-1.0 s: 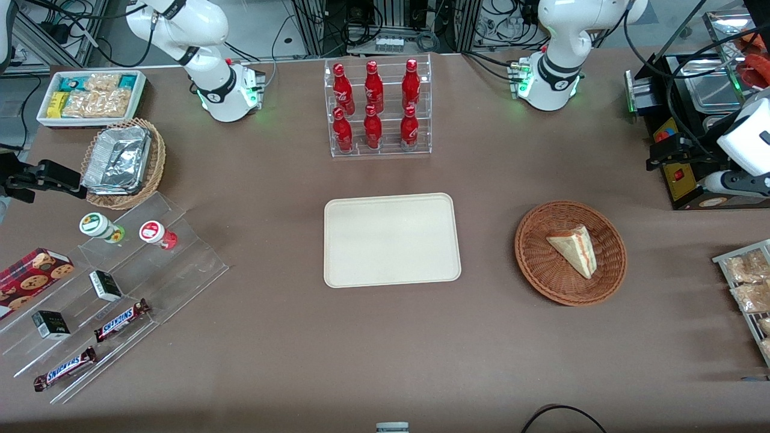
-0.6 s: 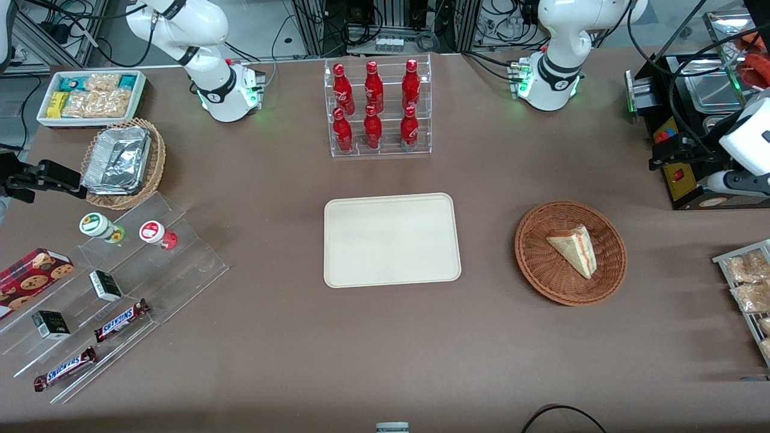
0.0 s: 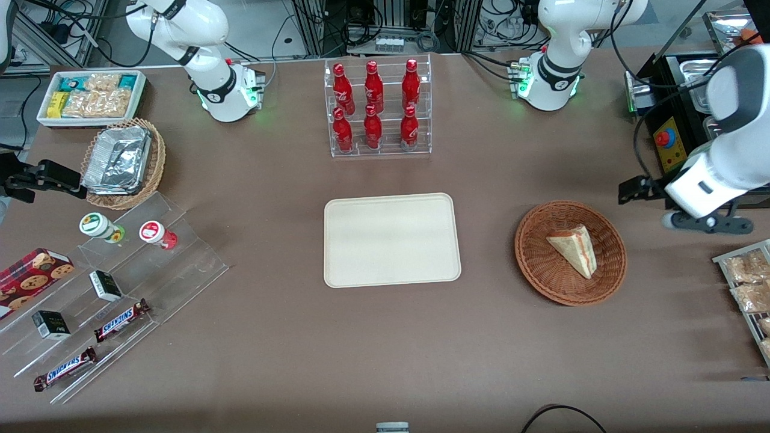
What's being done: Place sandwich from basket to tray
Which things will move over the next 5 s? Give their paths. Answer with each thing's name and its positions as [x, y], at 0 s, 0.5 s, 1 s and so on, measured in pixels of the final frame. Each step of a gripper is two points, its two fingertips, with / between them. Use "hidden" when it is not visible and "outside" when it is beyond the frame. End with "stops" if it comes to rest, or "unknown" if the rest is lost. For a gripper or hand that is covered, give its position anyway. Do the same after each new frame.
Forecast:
triangular sandwich: [575, 250] [575, 250] [575, 250] [575, 250] [575, 250] [575, 250] [573, 248] [543, 243] [477, 237] [409, 239] [394, 240]
gripper: [621, 201]/[664, 205] [591, 222]/[629, 222] [582, 233]/[617, 228] [573, 242]/[600, 225] [567, 245]/[592, 227] [564, 246]/[587, 229] [572, 239]/[580, 233] [541, 227]/[547, 224] [470, 212]/[476, 211] [404, 218]/[410, 217] [389, 223]/[395, 222]

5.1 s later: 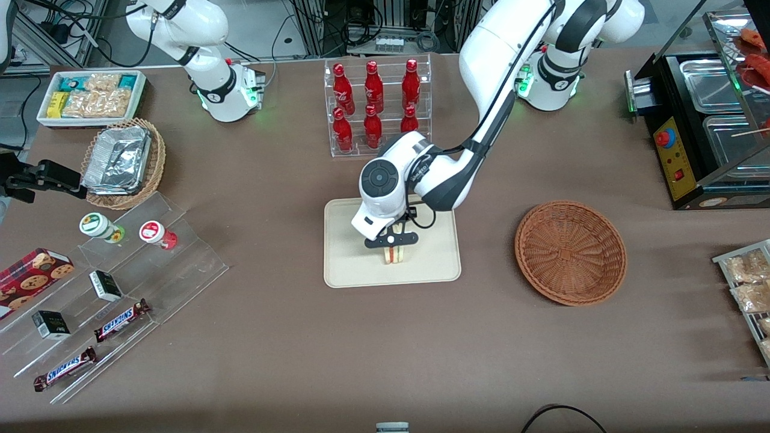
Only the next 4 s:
gripper: [390, 224]/[395, 223] [392, 227]/[398, 226] [389, 228]/[404, 226] [377, 219]/[410, 213] [377, 198]/[415, 194] [425, 206]/[466, 206] [489, 199]/[532, 204] [536, 182]/[580, 185] [564, 170]/[608, 173]

